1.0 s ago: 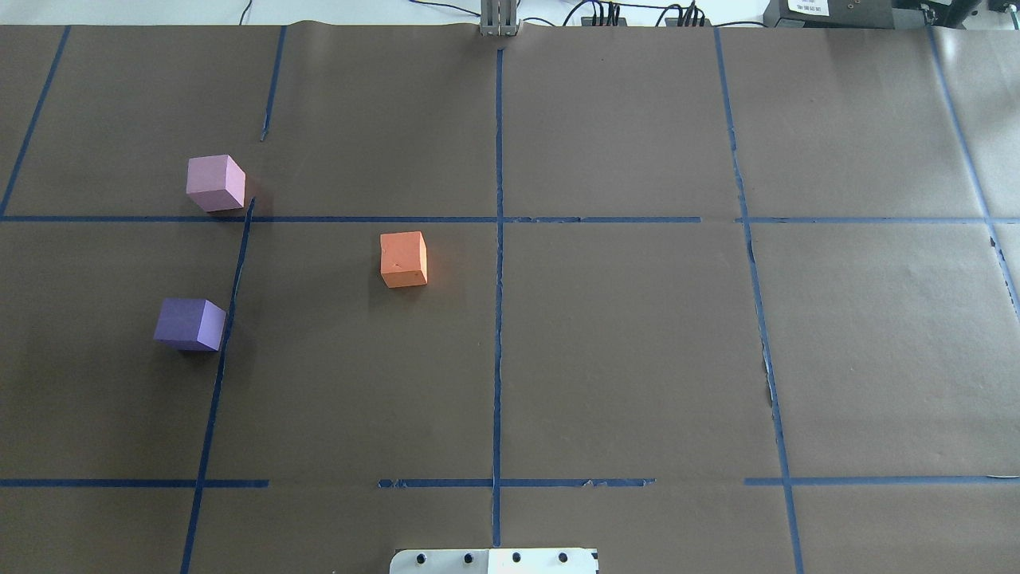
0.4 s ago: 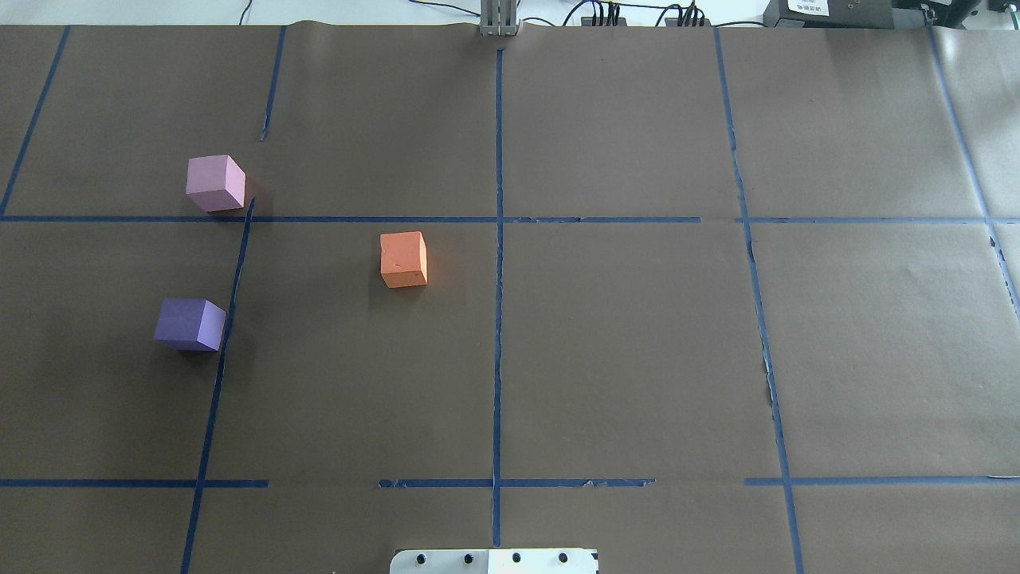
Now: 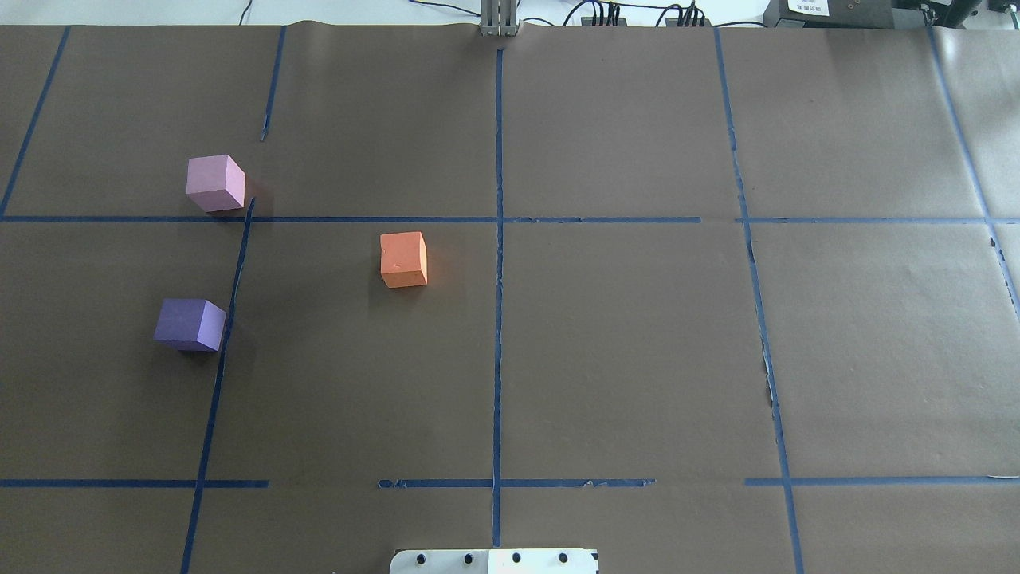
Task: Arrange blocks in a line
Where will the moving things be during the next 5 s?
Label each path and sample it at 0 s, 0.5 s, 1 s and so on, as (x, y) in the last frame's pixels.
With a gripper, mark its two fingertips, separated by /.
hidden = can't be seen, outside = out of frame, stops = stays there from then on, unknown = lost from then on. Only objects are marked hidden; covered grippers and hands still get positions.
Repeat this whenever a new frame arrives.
orange block: (403, 260) (403, 260) (403, 260) (403, 260) (403, 260) (403, 260) (396, 259) (314, 250) (232, 241) (214, 244) (209, 249)
robot's left gripper: outside (153, 163)/(212, 167) (302, 205)/(363, 199) (359, 234)/(417, 224) (369, 251)/(426, 241) (375, 268)/(431, 260) (383, 266)/(422, 261) (309, 250)/(341, 249) (216, 244)/(249, 246) (177, 242)/(211, 245) (182, 246)/(228, 250)

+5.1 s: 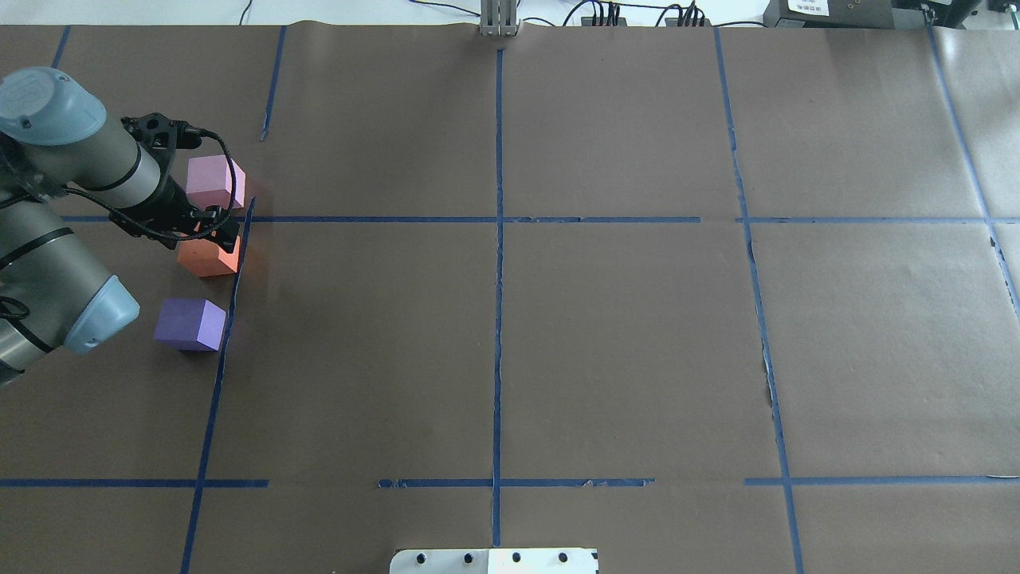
robot's left gripper: (178, 243)/(228, 247) (87, 198)/(148, 208) outside outside outside outside outside stops

